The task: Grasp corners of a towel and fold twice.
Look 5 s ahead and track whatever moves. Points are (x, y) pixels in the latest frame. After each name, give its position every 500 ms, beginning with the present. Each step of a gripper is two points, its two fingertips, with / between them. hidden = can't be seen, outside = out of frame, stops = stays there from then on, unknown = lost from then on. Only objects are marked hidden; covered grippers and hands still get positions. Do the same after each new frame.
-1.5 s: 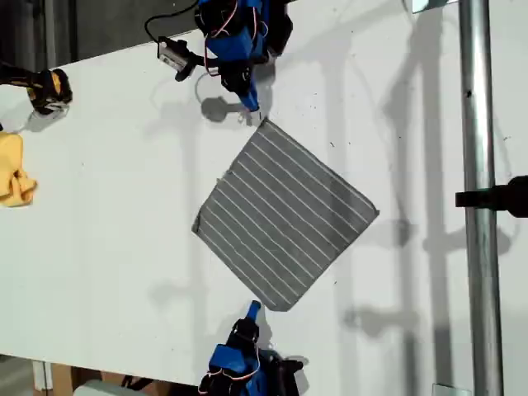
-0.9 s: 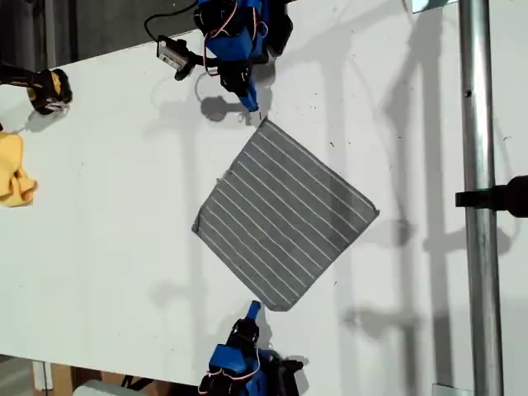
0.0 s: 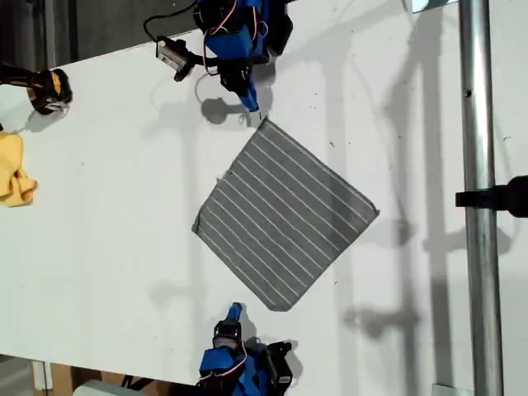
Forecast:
gray striped towel: (281, 215) (281, 215) (281, 215) (281, 215) (281, 215) (281, 215) (281, 215) (281, 215) (279, 212) (276, 208) (274, 205)
robot's left gripper: (238, 300)/(238, 300) (248, 299)/(248, 299) (252, 299)/(252, 299) (255, 299)/(255, 299) stops
robot's right gripper: (253, 104)/(253, 104) (258, 125)/(258, 125) (264, 149)/(264, 149) (272, 163)/(272, 163) (294, 174)/(294, 174) (321, 193)/(321, 193) (345, 206)/(345, 206) (356, 206)/(356, 206) (344, 184)/(344, 184) (329, 166)/(329, 166) (324, 183)/(333, 196)

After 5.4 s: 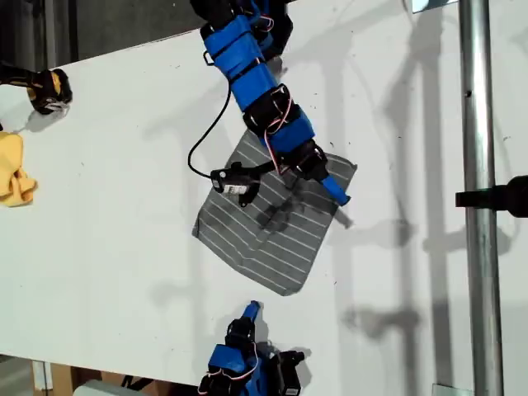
robot's left gripper: (257, 299)/(257, 300) (257, 299)/(257, 300) (257, 299)/(257, 300) (257, 299)/(257, 300) (258, 299)/(258, 299) (253, 302)/(253, 303) (267, 295)/(266, 295) (272, 294)/(257, 294) (281, 285)/(262, 286) (288, 278)/(270, 280) (281, 282)/(265, 286)
robot's right gripper: (324, 185)/(338, 203) (330, 163)/(346, 183) (333, 166)/(349, 185) (332, 164)/(339, 174) (330, 163)/(330, 163) (330, 167)/(330, 168) (330, 171)/(330, 171) stops

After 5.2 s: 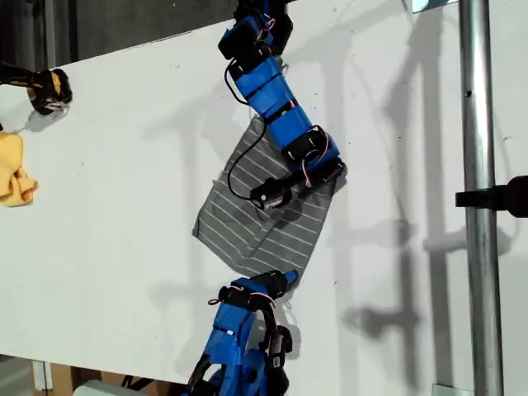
gray striped towel: (269, 204) (263, 204) (266, 205) (260, 204) (256, 201) (246, 197) (234, 192) (237, 193) (242, 195) stops
robot's left gripper: (280, 283)/(268, 287) (282, 282)/(282, 283) (285, 281)/(284, 281) (258, 279)/(257, 279) (234, 257)/(234, 258) (215, 240)/(214, 240) (195, 231)/(194, 231) (208, 237)/(208, 238) (228, 249)/(228, 249) (234, 255)/(233, 256) (231, 260)/(221, 269)
robot's right gripper: (330, 172)/(330, 173) (328, 174)/(329, 174) (328, 186)/(328, 187) (303, 180)/(303, 180) (267, 169)/(267, 170) (239, 145)/(240, 145) (215, 127)/(215, 127) (233, 132)/(233, 132) (261, 137)/(261, 137) (269, 133)/(269, 135) (260, 125)/(264, 145)

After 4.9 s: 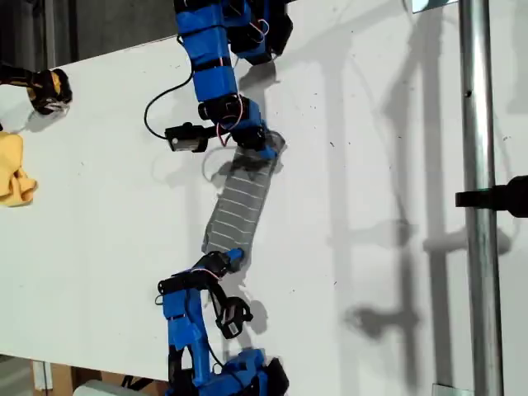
gray striped towel: (243, 197) (243, 200) (243, 202) (243, 204) (243, 204) (243, 204) (243, 204) (242, 207) (237, 209) (238, 196) (244, 164)
robot's left gripper: (234, 261)/(224, 269) (213, 268)/(205, 279) (227, 268)/(218, 276) (228, 275)/(219, 283) (229, 288)/(228, 290) (238, 293)/(238, 293) (239, 294)/(239, 294) (241, 294)/(241, 295) stops
robot's right gripper: (264, 126)/(267, 145) (241, 113)/(243, 138) (240, 107)/(240, 132) (243, 106)/(243, 131) (253, 93)/(250, 113) (258, 95)/(253, 113) (270, 117)/(268, 143) (265, 131)/(264, 157) (253, 137)/(253, 148) (250, 132)/(250, 133) (256, 89)/(256, 90)

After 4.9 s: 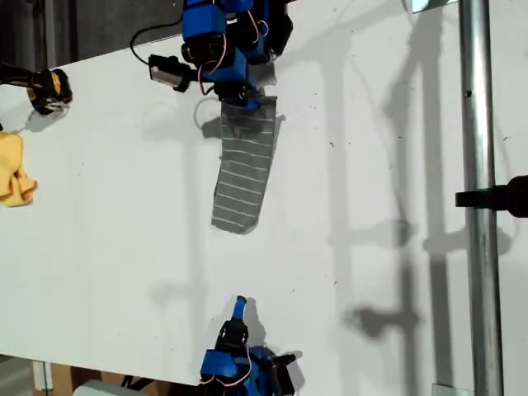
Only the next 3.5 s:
gray striped towel: (244, 163) (245, 169) (243, 181) (239, 184) (236, 186) stops
robot's right gripper: (254, 94)/(254, 95) (243, 128)/(243, 128) (236, 174)/(236, 175) (235, 195)/(235, 197) (217, 207)/(214, 219) (201, 172)/(200, 173) (227, 120)/(227, 120) (252, 103)/(250, 108)

